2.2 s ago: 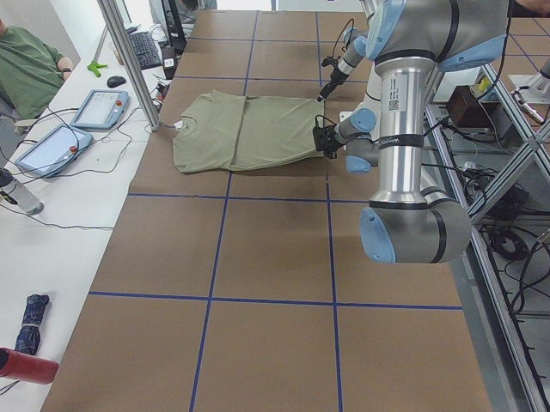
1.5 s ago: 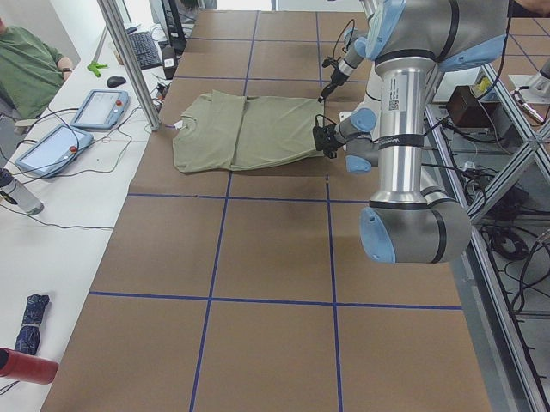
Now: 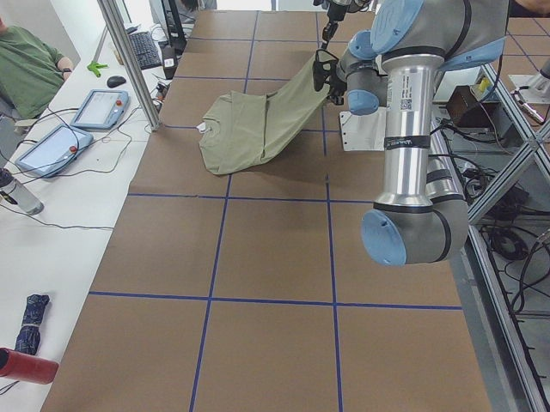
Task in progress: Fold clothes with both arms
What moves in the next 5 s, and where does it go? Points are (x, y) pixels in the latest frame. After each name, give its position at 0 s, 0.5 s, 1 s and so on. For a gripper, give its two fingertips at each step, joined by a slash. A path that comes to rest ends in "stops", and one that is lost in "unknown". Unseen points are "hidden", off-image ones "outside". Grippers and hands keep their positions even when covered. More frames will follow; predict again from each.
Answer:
olive green shirt: (256, 124) (250, 130) (245, 134) (243, 133) stops
robot's left gripper: (328, 98)/(328, 97) (288, 109)/(288, 108) (249, 116)/(249, 115) (226, 132)/(226, 131) (209, 150)/(210, 150) (204, 156)/(204, 155) (204, 157)/(206, 151) (217, 151)/(224, 135) (250, 161)/(252, 143) (267, 168)/(266, 154) (269, 172)/(268, 158)
robot's right gripper: (323, 50)/(323, 50) (300, 57)/(300, 56) (264, 65)/(264, 65) (237, 72)/(238, 72) (224, 80)/(225, 80) (223, 80)/(223, 80) (225, 90)/(227, 86) (226, 85)/(231, 75) stops

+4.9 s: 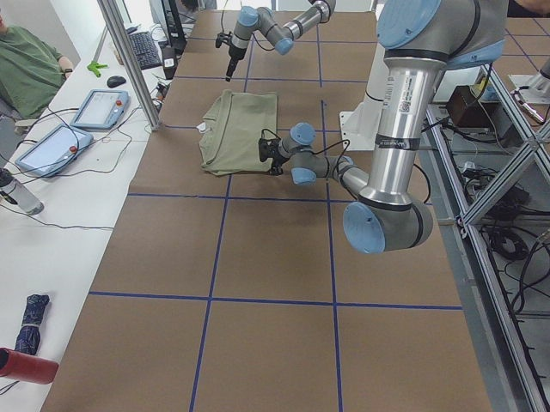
olive green shirt: (240, 133) (240, 133) (240, 133) (240, 133) (232, 141) (224, 150) (217, 158) (212, 163) stops
robot's left gripper: (269, 172)/(268, 158) (269, 173)/(268, 159) (270, 169)/(269, 164) (270, 167)/(270, 166) (255, 175)/(255, 175) (199, 188)/(199, 187) (160, 192)/(160, 192) (168, 186)/(177, 172) (185, 178)/(194, 159) (189, 178)/(198, 159) (190, 178)/(199, 159)
robot's right gripper: (228, 82)/(232, 72) (228, 82)/(232, 72) (228, 82)/(232, 72) (228, 82)/(232, 72) (228, 82)/(232, 72) (229, 84)/(233, 74) (232, 86)/(236, 77) (234, 95)/(241, 87) (237, 115)/(246, 110) (242, 123)/(251, 118) (242, 124)/(249, 119)

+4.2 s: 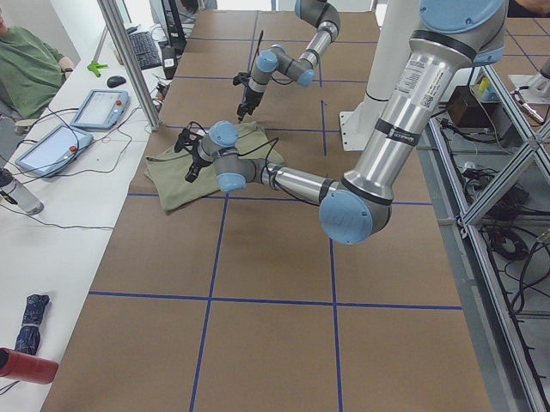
olive green shirt: (211, 163) (211, 163) (211, 163) (211, 163) (212, 163) (212, 162) (217, 160) (236, 150) (256, 140) (265, 136) (265, 136)
robot's right gripper: (240, 121)/(249, 115) (243, 124)/(250, 118) (242, 124)/(249, 120) (243, 125)/(248, 121) (243, 127)/(247, 124) (245, 125)/(245, 125) (256, 117)/(256, 117) (291, 105)/(291, 105) (305, 107)/(307, 106) (293, 108)/(296, 99) (278, 121)/(279, 108)

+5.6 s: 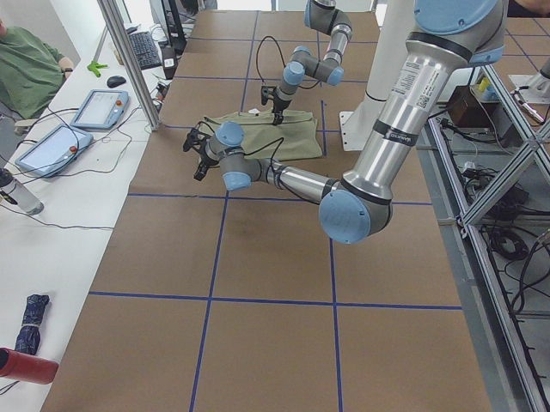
robot's right gripper: (274, 125)/(274, 114) (273, 123)/(273, 118) (272, 119)/(272, 119) (271, 109)/(271, 109) (274, 106)/(273, 102) (280, 113)/(279, 100) (295, 118)/(295, 104) (298, 116)/(298, 101) (297, 109)/(297, 93) (299, 105)/(299, 91) (302, 117)/(301, 106)

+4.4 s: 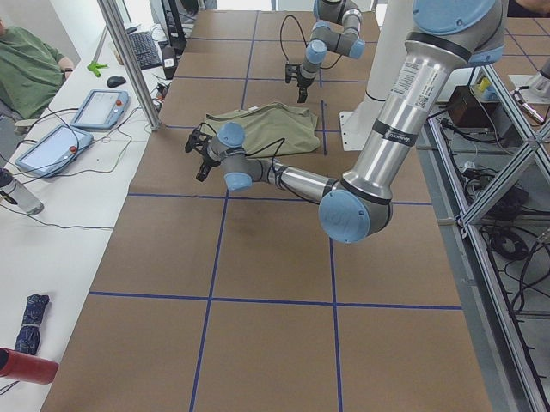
robot's right gripper: (299, 103)/(299, 88) (300, 115)/(300, 103) (305, 118)/(304, 110) (304, 115)/(303, 112) (302, 106)/(302, 105) (305, 102)/(305, 101) (307, 104)/(306, 96) (297, 103)/(296, 90) (262, 105)/(263, 92) (249, 115)/(250, 101) (252, 115)/(252, 100)

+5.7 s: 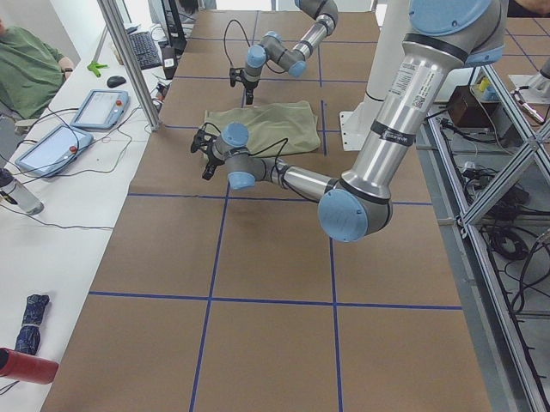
robot's left gripper: (205, 175)/(213, 157) (206, 170)/(214, 151) (234, 150)/(238, 130) (278, 147)/(277, 126) (305, 152)/(300, 134) (315, 152)/(308, 135) (319, 148)/(312, 134) (317, 146)/(314, 139) (315, 142)/(315, 141) stops
robot's right gripper: (248, 105)/(247, 90) (242, 98)/(241, 84) (247, 96)/(247, 87) (273, 89)/(277, 86) (290, 89)/(295, 89) (292, 90)/(297, 90) (293, 91)/(297, 91) (293, 92)/(297, 92) (295, 99)/(300, 98) (301, 109)/(307, 106) (303, 112)/(309, 108)

